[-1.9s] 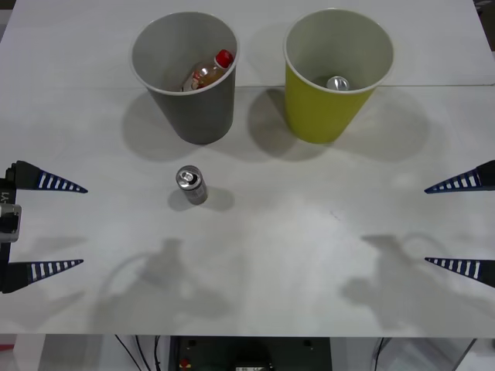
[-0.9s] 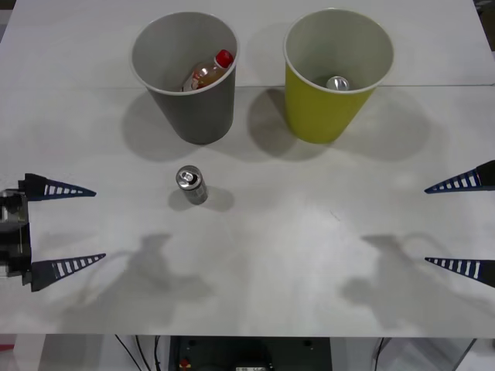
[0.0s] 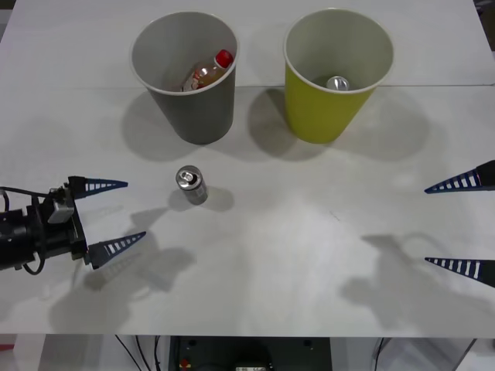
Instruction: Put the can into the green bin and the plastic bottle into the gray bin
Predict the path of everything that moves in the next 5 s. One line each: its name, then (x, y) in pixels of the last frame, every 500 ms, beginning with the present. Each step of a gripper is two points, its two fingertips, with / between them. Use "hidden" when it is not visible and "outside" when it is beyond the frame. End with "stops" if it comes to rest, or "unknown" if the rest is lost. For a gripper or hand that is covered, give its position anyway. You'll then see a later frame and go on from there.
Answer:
black and silver can: (192, 185) (192, 185) (192, 185) (192, 185) (192, 185) (192, 184) (194, 183) (187, 182) (168, 179) (146, 167) (157, 137)
robot's left gripper: (142, 233)/(125, 188) (155, 227)/(135, 185) (177, 218)/(155, 179) (200, 208)/(175, 173) (214, 198)/(188, 164) (219, 191)/(198, 163) (210, 179)/(207, 175) (202, 179)/(200, 176) (184, 180)/(182, 177) (150, 166)/(148, 163) (166, 147)/(164, 144)

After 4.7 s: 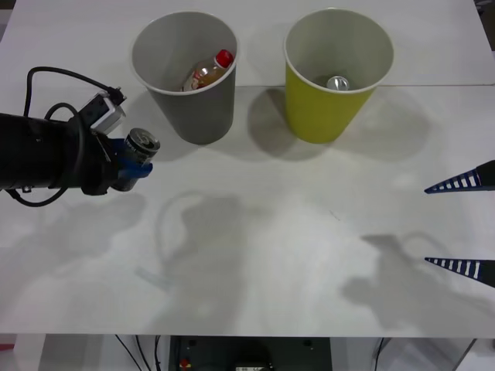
black and silver can: (135, 159) (178, 117) (220, 76) (284, 35) (340, 3) (351, 10) (332, 71) (324, 93) stops
robot's left gripper: (147, 161)/(145, 158) (181, 130)/(179, 126) (229, 84)/(227, 80) (293, 38)/(290, 35) outside (370, 1)/outside (357, 12)/outside (286, 9)/outside (198, 41)/outside (126, 105)/(114, 51) (91, 164)/(87, 106)

